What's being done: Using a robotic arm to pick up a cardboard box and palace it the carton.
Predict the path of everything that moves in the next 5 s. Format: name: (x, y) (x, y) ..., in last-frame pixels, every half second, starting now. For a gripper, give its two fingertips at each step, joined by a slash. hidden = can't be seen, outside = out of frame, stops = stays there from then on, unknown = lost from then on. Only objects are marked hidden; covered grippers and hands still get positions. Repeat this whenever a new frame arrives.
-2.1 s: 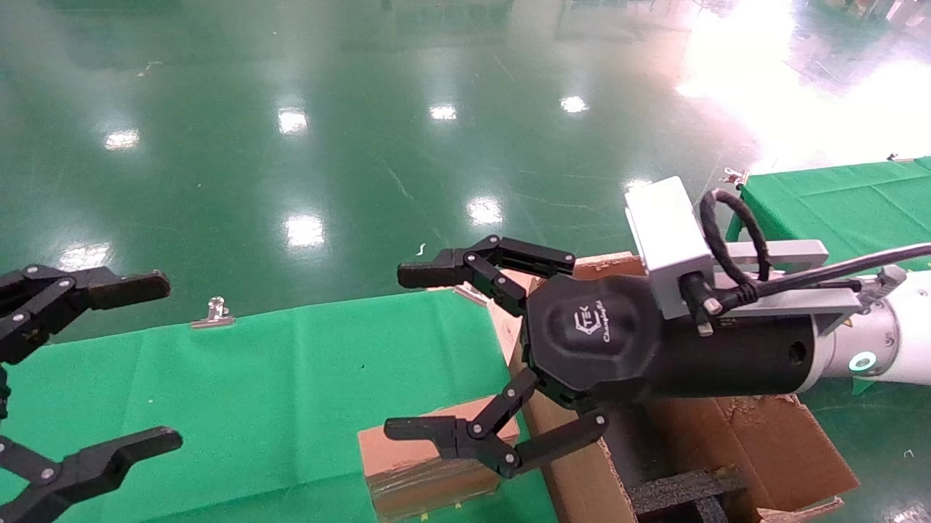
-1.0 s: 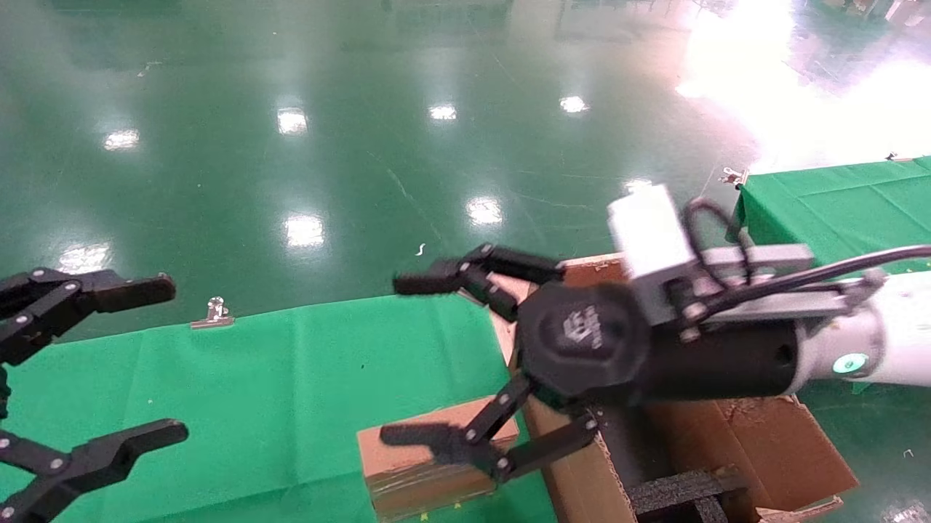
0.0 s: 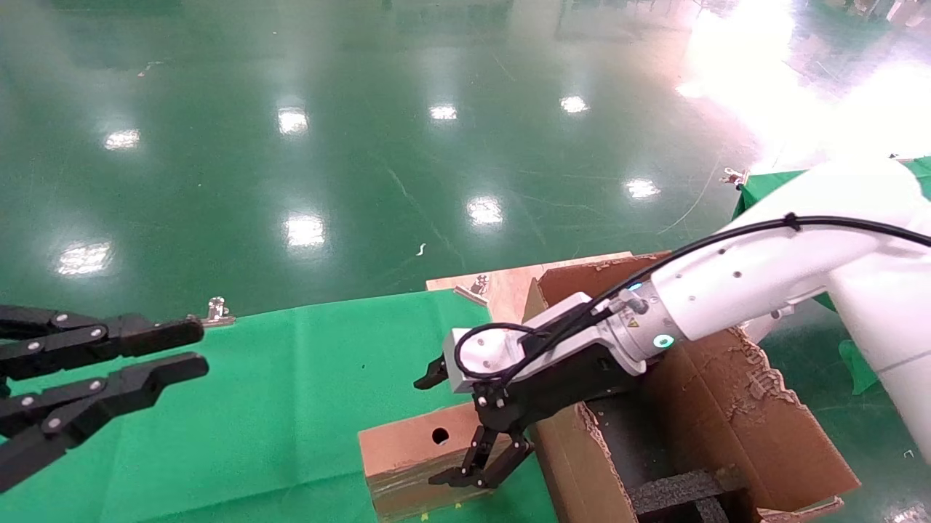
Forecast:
small brown cardboard box: (436, 456) (436, 456) (436, 456) (436, 456) (436, 451) (441, 389) (488, 307) (561, 236) (684, 280) (742, 335) (730, 334)
robot's left gripper: (93, 387)/(89, 348) (94, 371)/(93, 362) (94, 370)/(93, 363) (93, 383)/(90, 351) (82, 417)/(74, 327) (64, 447)/(55, 312) (57, 455)/(49, 309) stops
robot's right gripper: (439, 472)/(423, 398) (460, 467)/(435, 400) (459, 473)/(431, 407) (455, 470)/(431, 412) (447, 459)/(433, 424) (446, 401)/(440, 382) (472, 268)/(467, 251) (559, 227)/(557, 210) (709, 284)/(708, 268) (755, 336)/(754, 321) (747, 330)/(751, 319)

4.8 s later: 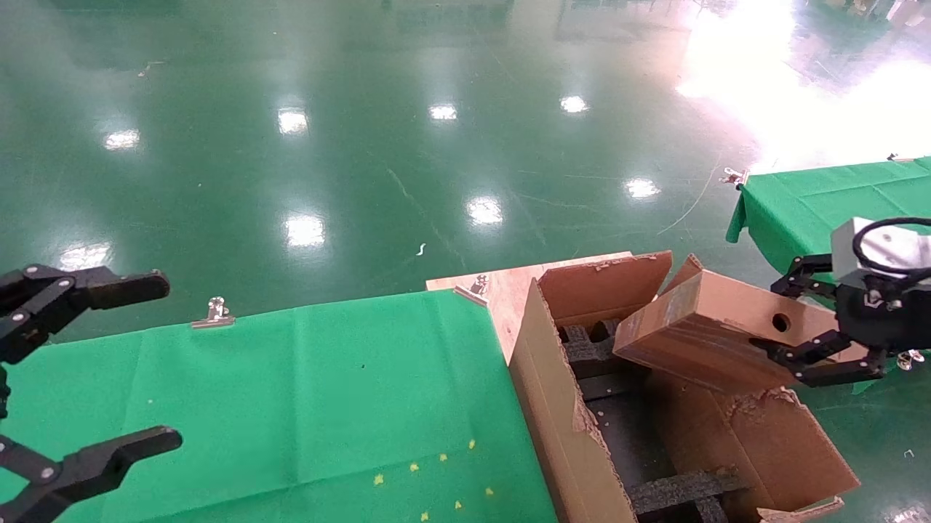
small brown cardboard box: (735, 333) (740, 337) (755, 341) (752, 357) (739, 378) (724, 387) (708, 393) (696, 398) (687, 405) stops
robot's right gripper: (748, 334)/(749, 320) (754, 326)/(762, 319) (758, 322)/(766, 318) (757, 338)/(766, 336) (744, 358)/(753, 355) (727, 368)/(736, 365) (709, 376)/(717, 373) (692, 384)/(699, 381) (681, 397)/(688, 393) (677, 400)/(685, 397) (673, 395)/(689, 387)

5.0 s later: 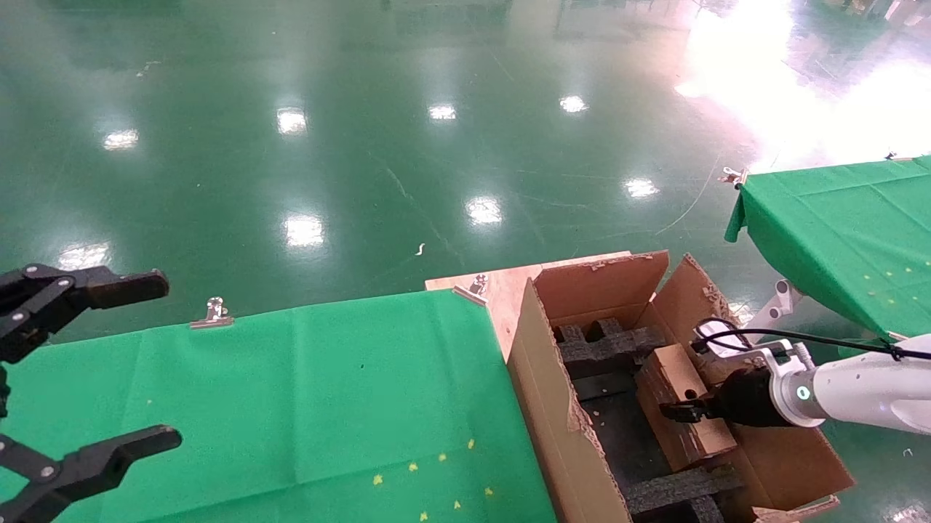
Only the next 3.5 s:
robot's right gripper: (673, 395)/(689, 387) (666, 366)/(698, 350) (628, 290)/(666, 268) (571, 237)/(610, 210) (555, 247)/(593, 219) (483, 277)/(515, 239) (422, 315)/(447, 258) (387, 363)/(403, 277)

